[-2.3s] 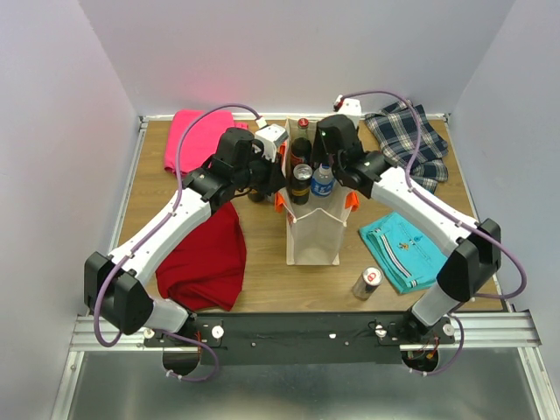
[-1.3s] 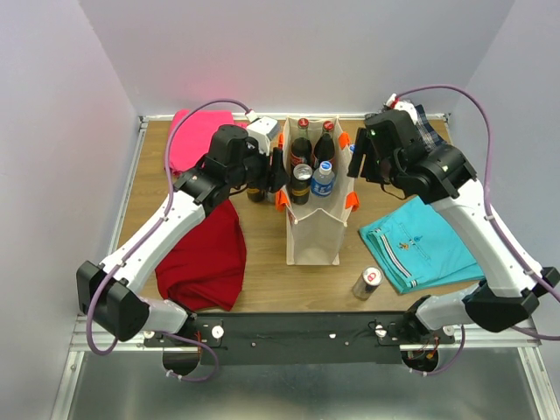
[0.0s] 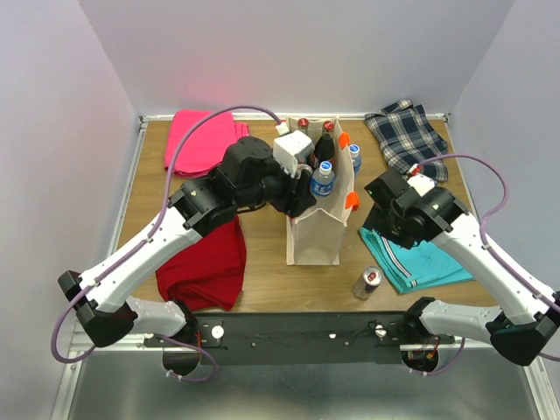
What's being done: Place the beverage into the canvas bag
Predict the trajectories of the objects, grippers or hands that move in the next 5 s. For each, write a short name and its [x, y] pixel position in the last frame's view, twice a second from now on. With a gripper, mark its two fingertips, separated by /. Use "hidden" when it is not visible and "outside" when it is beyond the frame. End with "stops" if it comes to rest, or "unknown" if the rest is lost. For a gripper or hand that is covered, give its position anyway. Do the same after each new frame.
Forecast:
robot's left gripper: [300, 186]/[316, 199] [326, 227]/[338, 247] [344, 243]/[356, 263] [361, 256]/[370, 277] [375, 274]/[381, 296] [378, 271]/[384, 294] [376, 262]/[384, 284] [377, 266]/[384, 289] [374, 253]/[383, 276] [374, 252]/[383, 275] [383, 257]/[391, 279]
robot's right gripper: [369, 226]/[395, 239] [381, 206]/[404, 221] [393, 198]/[415, 212] [402, 198]/[423, 213] [408, 197]/[429, 212] [407, 196]/[428, 211] stops

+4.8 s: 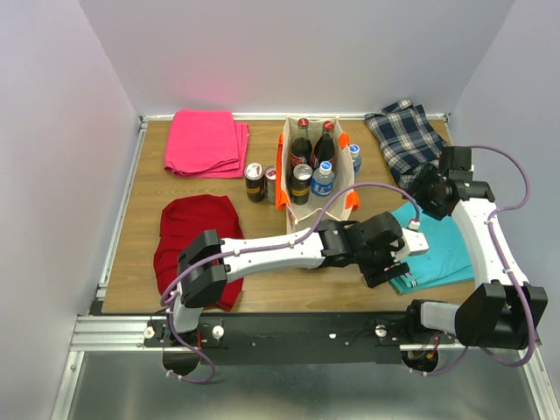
robot's left gripper: [378, 257]/[386, 280] [382, 256]/[390, 278] [380, 254]/[389, 276] [381, 253]/[388, 270] [375, 252]/[382, 269] [380, 230]/[389, 249] [375, 197]/[387, 217] [347, 172]/[363, 189] [324, 144]/[344, 159] [308, 152]/[327, 164] [296, 175]/[314, 185]
robot's right gripper: [404, 196]/[424, 211] [405, 196]/[425, 211] [405, 196]/[426, 211] [405, 196]/[426, 211] [405, 196]/[426, 211] [405, 197]/[426, 211] [405, 187]/[426, 201] [407, 165]/[429, 178] [393, 158]/[416, 169] [375, 155]/[400, 163] [355, 154]/[381, 159]

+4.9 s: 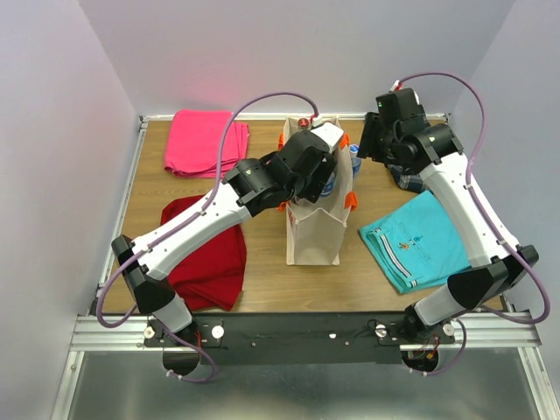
robot's left gripper: [300, 172]/[317, 183] [290, 173]/[308, 181] [294, 171]/[312, 178] [295, 176]/[312, 182] [296, 181]/[314, 187] [289, 179]/[306, 184] [292, 184]/[309, 189] [293, 189]/[310, 194] [293, 190]/[309, 195] [292, 190]/[309, 195] [290, 178]/[311, 184]
robot's right gripper: [360, 151]/[385, 156] [345, 161]/[370, 164] [349, 168]/[366, 170] [349, 169]/[365, 171] [350, 174]/[365, 177] stops

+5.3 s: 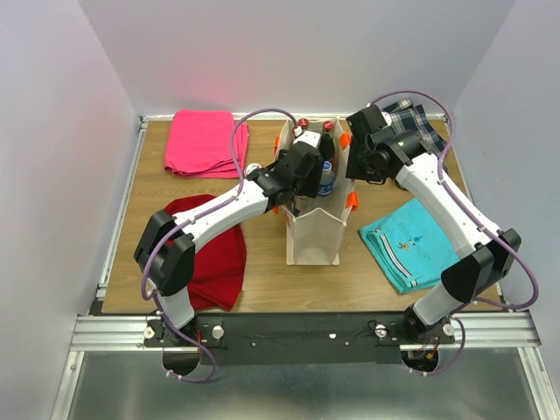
robot's left gripper: [290, 178]/[311, 184] [292, 169]/[315, 175] [291, 147]/[316, 154] [266, 143]/[295, 150] [229, 154]/[260, 158] [208, 156]/[239, 155] [199, 165]/[229, 160] [186, 176]/[215, 167] [183, 183]/[211, 174] stops
robot's right gripper: [348, 175]/[364, 177] [348, 175]/[364, 177] [348, 171]/[364, 174] [343, 142]/[363, 145] [317, 126]/[341, 127] [282, 138]/[306, 135] [248, 155]/[273, 146] [241, 174]/[264, 164] [242, 180]/[266, 170] [242, 174]/[265, 164] [245, 180]/[266, 167]

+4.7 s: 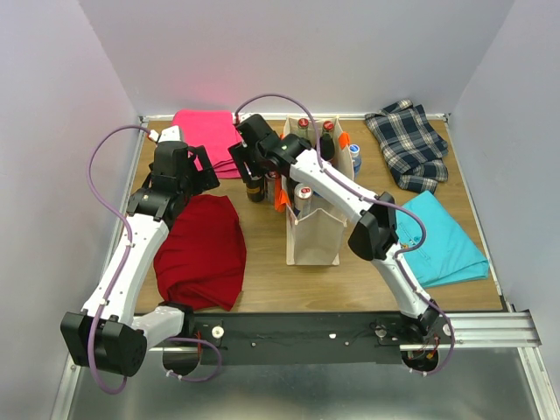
black and yellow can: [255, 182] [255, 182] [255, 182] [255, 182] [255, 182] [255, 182] [254, 182] [253, 182] [254, 181] [251, 170] [250, 144]
robot's right gripper: [242, 177]/[264, 165] [246, 177]/[267, 165] [247, 179]/[267, 166] [248, 181]/[269, 167] [245, 176]/[266, 162] [239, 179]/[259, 164] [239, 183]/[259, 169] [242, 181]/[259, 170] [242, 179]/[260, 168] [240, 167]/[258, 156] [239, 141]/[259, 131]

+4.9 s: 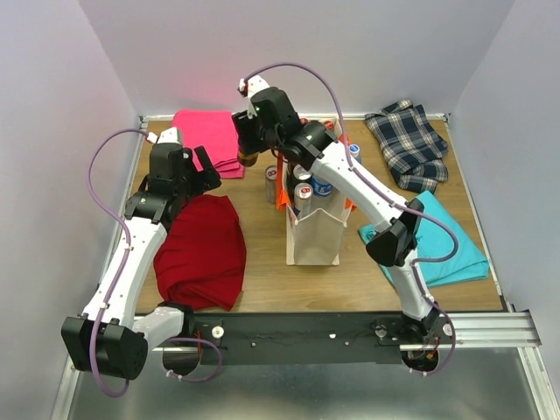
black and yellow can: [248, 148] [256, 131] [280, 129] [307, 130] [321, 154] [331, 177] [340, 191] [344, 200] [344, 204] [342, 206] [339, 207]
robot's left gripper: [190, 184]/[217, 174] [200, 180]/[225, 172] [214, 166]/[239, 163] [251, 157]/[276, 161] [265, 166]/[291, 172] [273, 181]/[297, 188] [270, 194]/[292, 200] [263, 202]/[285, 208] [282, 210]/[300, 215] [294, 220]/[294, 220] [287, 227]/[287, 227]
robot's right gripper: [238, 143]/[259, 133] [247, 124]/[269, 114] [270, 114]/[295, 105] [302, 118]/[329, 110] [314, 144]/[341, 136] [322, 167]/[347, 160] [334, 187]/[359, 182] [336, 200]/[361, 195] [332, 205]/[356, 200] stops

